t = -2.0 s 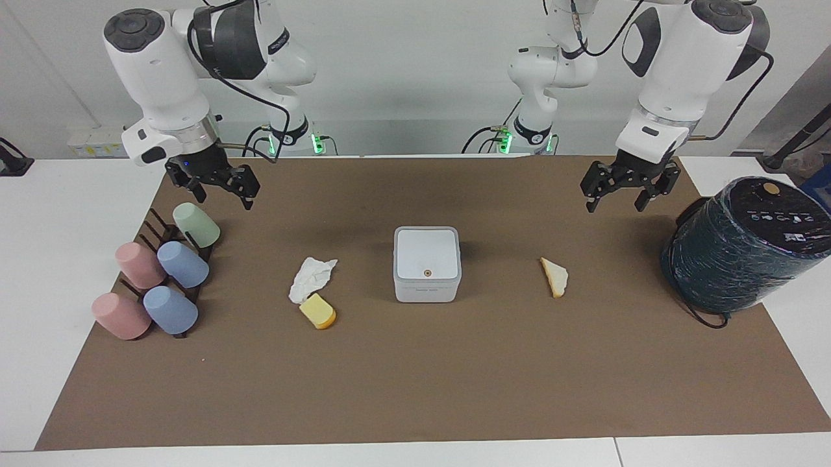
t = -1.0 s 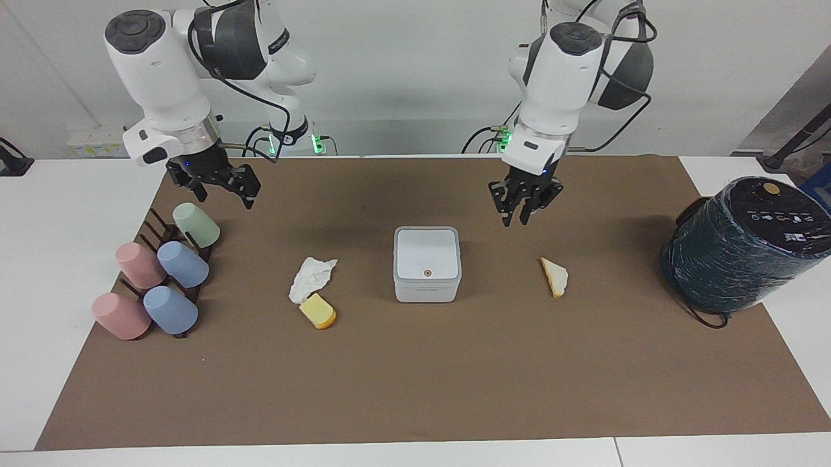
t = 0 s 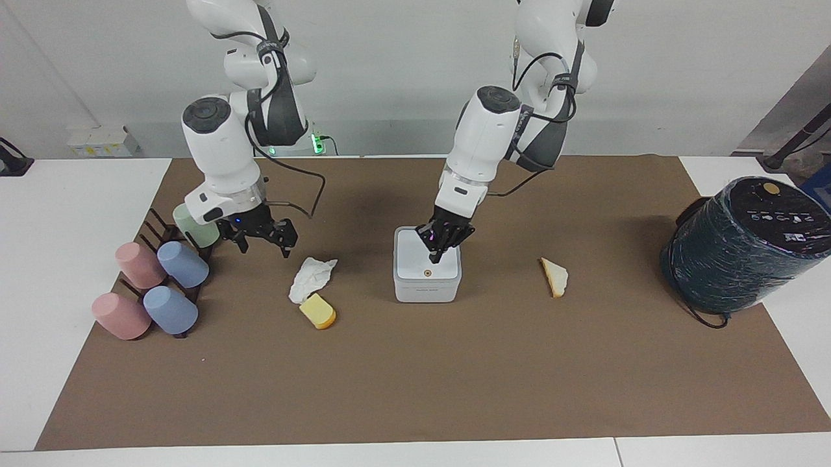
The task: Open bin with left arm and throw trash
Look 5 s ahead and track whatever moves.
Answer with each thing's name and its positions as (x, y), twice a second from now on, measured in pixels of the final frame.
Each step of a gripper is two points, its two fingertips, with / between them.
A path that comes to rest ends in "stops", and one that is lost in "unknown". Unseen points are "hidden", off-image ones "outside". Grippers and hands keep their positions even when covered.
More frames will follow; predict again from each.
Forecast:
crumpled white tissue: (310, 278) (310, 278) (310, 278) (307, 281) (334, 275) (375, 265) (416, 255) hidden hidden hidden hidden
triangular bread slice: (554, 276) (554, 276) (554, 276) (554, 276) (554, 276) (554, 276) (554, 276) (554, 277) (553, 279) (537, 281) (495, 265)
robot's left gripper: (434, 262)/(434, 262) (425, 270)/(425, 270) (425, 267)/(426, 267) (476, 253)/(476, 253) (539, 270)/(541, 269) (568, 280)/(591, 282) (549, 283)/(578, 287) (545, 283)/(569, 286) (551, 284)/(559, 285) (540, 288)/(547, 289) (494, 267)/(502, 267)
robot's right gripper: (246, 250)/(285, 255) (271, 279)/(307, 282) (282, 280)/(312, 282) (299, 284)/(302, 284) (325, 277)/(326, 277) (368, 262)/(369, 262) (411, 254)/(412, 254) (403, 250)/(425, 259) (358, 262)/(394, 272) (308, 285)/(346, 287) (294, 297)/(331, 296)

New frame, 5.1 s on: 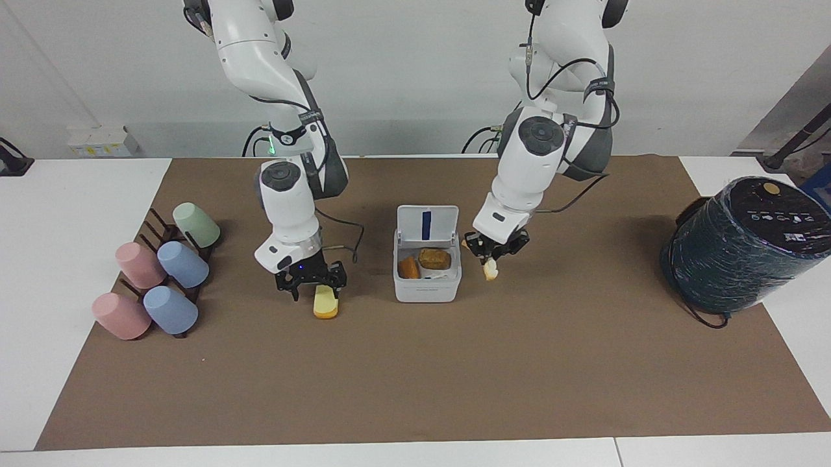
yellow cake piece: (326, 301) (325, 302) (321, 305) (326, 297) (362, 277) (397, 264) (414, 259) (423, 268) (429, 271) stops
triangular bread slice: (486, 261) (444, 247) (439, 253) (431, 275) stops
robot's left gripper: (482, 263)/(489, 263) (441, 249)/(448, 248) (426, 248)/(451, 245) (429, 242)/(463, 237) (515, 237)/(552, 230) (599, 212)/(640, 209) (599, 198)/(645, 196) (598, 204)/(643, 203) stops
robot's right gripper: (299, 299)/(336, 297) (308, 303)/(336, 301) (321, 304)/(326, 304) (324, 300)/(327, 300) (364, 277)/(367, 277) (410, 259)/(414, 259) (411, 255)/(432, 258) (405, 249)/(442, 255) (394, 252)/(431, 256) (313, 248)/(354, 251) (240, 216)/(284, 220)

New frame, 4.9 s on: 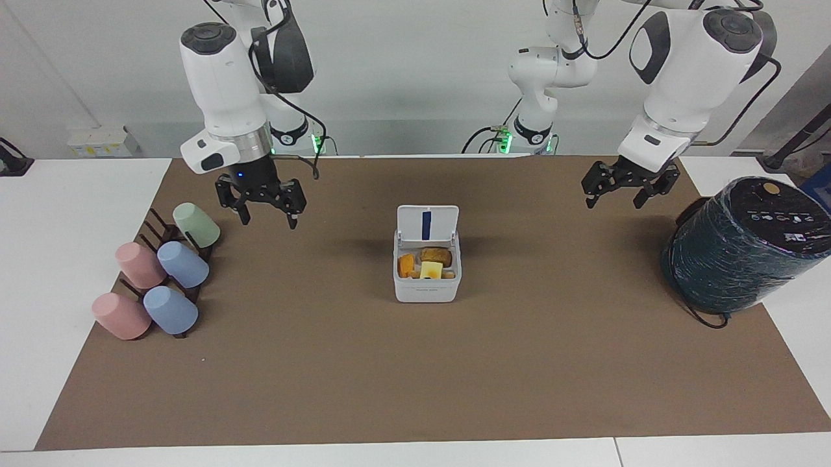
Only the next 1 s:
robot's right gripper: (250, 223)/(294, 227) (214, 202)/(259, 207) (204, 207)/(250, 209)

